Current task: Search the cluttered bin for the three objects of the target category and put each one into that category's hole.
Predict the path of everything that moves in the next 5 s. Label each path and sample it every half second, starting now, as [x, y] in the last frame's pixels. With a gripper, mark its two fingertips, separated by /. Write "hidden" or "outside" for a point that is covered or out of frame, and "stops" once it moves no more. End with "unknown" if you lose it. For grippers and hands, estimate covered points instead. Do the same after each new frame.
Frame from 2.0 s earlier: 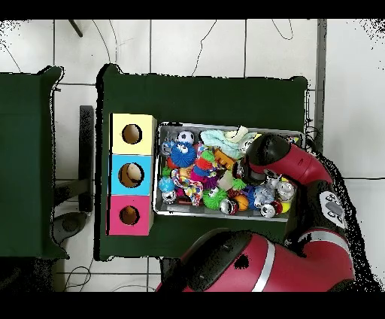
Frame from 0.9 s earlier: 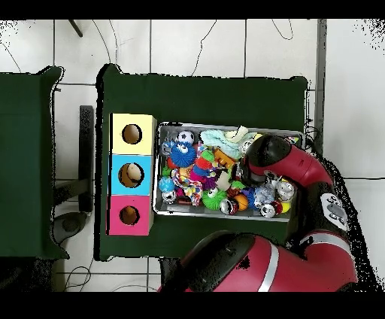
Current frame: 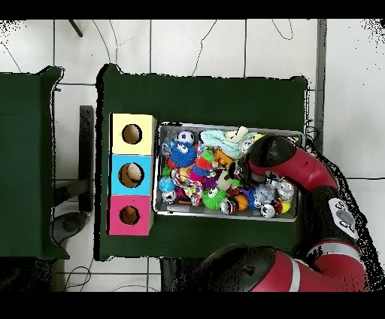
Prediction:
wooden cube: [224, 181] [224, 182] [224, 184] [223, 186] [221, 189] [218, 189] [214, 185] [221, 184] stops
gripper: [232, 180]/[243, 183] [232, 174]/[242, 176] [228, 177]/[238, 180] [227, 178]/[237, 180] [226, 180]/[236, 183] [222, 184]/[232, 187] [221, 180]/[228, 182] [225, 175]/[225, 175] [219, 168]/[219, 168] [226, 155]/[226, 155] [213, 143]/[213, 143]

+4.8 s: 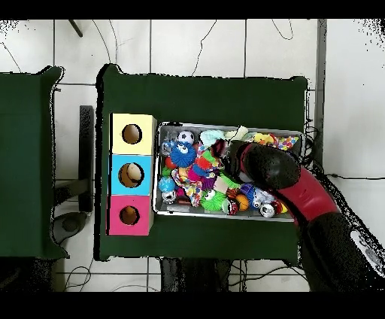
gripper: [221, 146]/[221, 146] [202, 152]/[202, 152] [217, 177]/[217, 177] [237, 186]/[237, 186] [250, 192]/[250, 192] [256, 201]/[256, 201] [253, 196]/[253, 196] [252, 193]/[252, 193] [251, 193]/[251, 193] [247, 195]/[247, 195] [244, 195]/[244, 195]

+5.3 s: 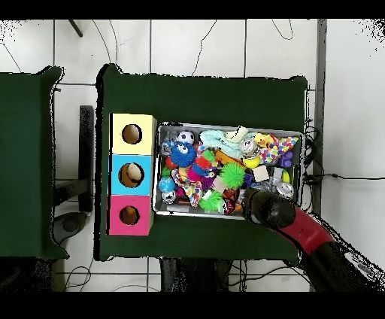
small orange basketball: [248, 204] [248, 204] hidden hidden hidden [240, 202] [240, 202] [243, 201] [248, 203] stops
crushed soda can: [226, 207] [226, 207] [222, 207] [219, 207] [211, 207] [203, 208] [202, 207] [202, 207] [206, 208] [202, 207] [202, 207]
gripper: [240, 194]/[240, 194] [237, 193]/[237, 193] [229, 194]/[229, 194] [218, 194]/[218, 194] [210, 193]/[210, 193] [204, 196]/[214, 195] [208, 195]/[219, 193] [216, 196]/[227, 194] [224, 198]/[234, 199] [230, 211]/[240, 213] [224, 212]/[235, 213]

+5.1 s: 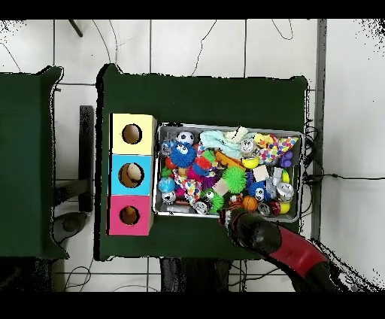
gripper: [224, 212]/[235, 213] [223, 212]/[234, 213] [228, 212]/[239, 213] [234, 211]/[246, 212] [239, 210]/[250, 211] [241, 208]/[252, 211] [249, 209]/[249, 209] [247, 206]/[247, 206] [241, 203]/[252, 206] [241, 203]/[251, 206] [237, 206]/[247, 208]

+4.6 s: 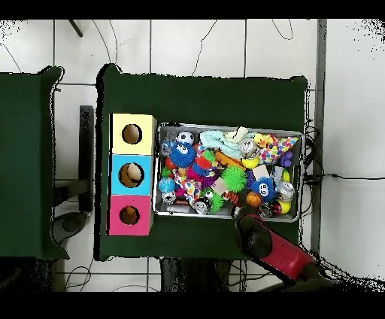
small orange basketball: [254, 199] [251, 201] [245, 203] [247, 202] [248, 202] [249, 200] [247, 199] [247, 199] [243, 201] [242, 202] [245, 201]
gripper: [240, 203]/[250, 206] [236, 207]/[246, 210] [227, 208]/[238, 210] [232, 209]/[243, 210] [242, 206]/[253, 207] [249, 197]/[260, 199] [245, 191]/[256, 193] [241, 190]/[252, 192] [236, 199]/[246, 200] [232, 202]/[242, 203] [230, 199]/[241, 200]

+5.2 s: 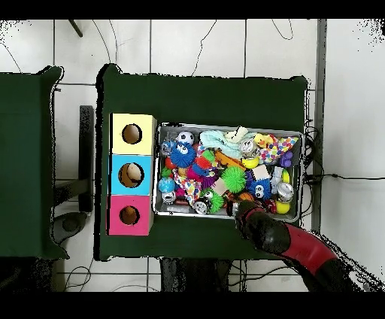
gripper: [230, 198]/[240, 199] [223, 200]/[233, 199] [213, 207]/[223, 205] [218, 206]/[228, 204] [229, 212]/[240, 210] [233, 212]/[244, 211] [240, 210]/[251, 211] [241, 208]/[251, 209] [236, 208]/[246, 209] [218, 205]/[229, 205] [214, 206]/[224, 206]

